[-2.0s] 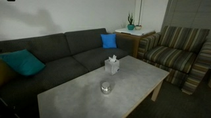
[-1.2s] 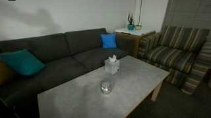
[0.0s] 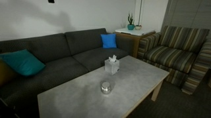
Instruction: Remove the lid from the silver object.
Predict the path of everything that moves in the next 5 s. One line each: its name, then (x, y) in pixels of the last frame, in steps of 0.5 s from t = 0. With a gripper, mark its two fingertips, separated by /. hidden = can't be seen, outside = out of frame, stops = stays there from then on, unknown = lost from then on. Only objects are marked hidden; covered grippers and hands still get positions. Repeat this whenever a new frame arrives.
gripper: outside/(54, 2) (79, 5)/(65, 6) (79, 5)/(65, 6) (84, 2)/(69, 4) (103, 7)/(88, 5) (108, 23)/(96, 17) (111, 24)/(99, 18) (118, 39)/(109, 33) (119, 45)/(110, 38) (121, 50)/(112, 46) (114, 60)/(105, 55)

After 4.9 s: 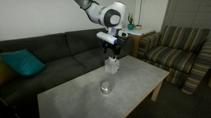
gripper: (114, 59)/(106, 54) (113, 63)/(104, 57) (109, 68)/(102, 62) (105, 77)/(100, 71) (108, 84)/(103, 77) (109, 84)/(104, 78) (114, 84)/(107, 78) (115, 85)/(107, 80) (115, 85)/(107, 80) (111, 84)/(103, 79) (110, 85)/(101, 80)

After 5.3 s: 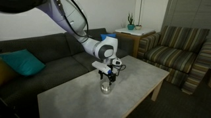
gripper: (110, 84)/(102, 79) (112, 85)/(104, 80) (111, 88)/(102, 82) (111, 87)/(102, 82) (113, 83)/(105, 79) (113, 84)/(105, 79) (110, 85)/(102, 80) (110, 88)/(102, 82) (110, 88)/(103, 82) (111, 87)/(104, 82) (114, 83)/(107, 77)

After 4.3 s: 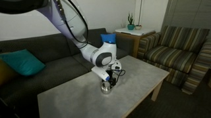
gripper: (111, 88)/(103, 82) (113, 85)/(106, 80) (112, 81)/(106, 76) (112, 83)/(105, 78) (110, 86)/(103, 80) (102, 90)/(95, 84) (106, 89)/(100, 83) (108, 88)/(102, 82) (111, 87)/(105, 81) (107, 90)/(101, 83) (109, 89)/(102, 83)

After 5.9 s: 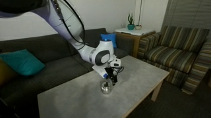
gripper: (114, 85)/(107, 79) (112, 87)/(106, 81) (110, 87)/(105, 81) (110, 88)/(104, 81) (109, 88)/(105, 83) (109, 88)/(105, 83) (110, 88)/(105, 83) (108, 88)/(104, 84) (107, 89)/(103, 84) (106, 89)/(102, 84) (105, 87)/(102, 83)

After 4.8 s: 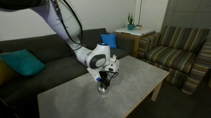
silver lid: (103, 86) (101, 85) (102, 86) (102, 87) (102, 88) (102, 86) (96, 84) (91, 88) (90, 89) (90, 89) (88, 89)
gripper: (106, 88)/(102, 83) (104, 87)/(101, 82) (102, 88)/(99, 83) (103, 90)/(100, 85) (105, 89)/(101, 84) (105, 88)/(101, 83) (97, 85)/(92, 81) (91, 90)/(87, 85) (91, 91)/(86, 86) (91, 91)/(86, 86) (88, 92)/(83, 87)

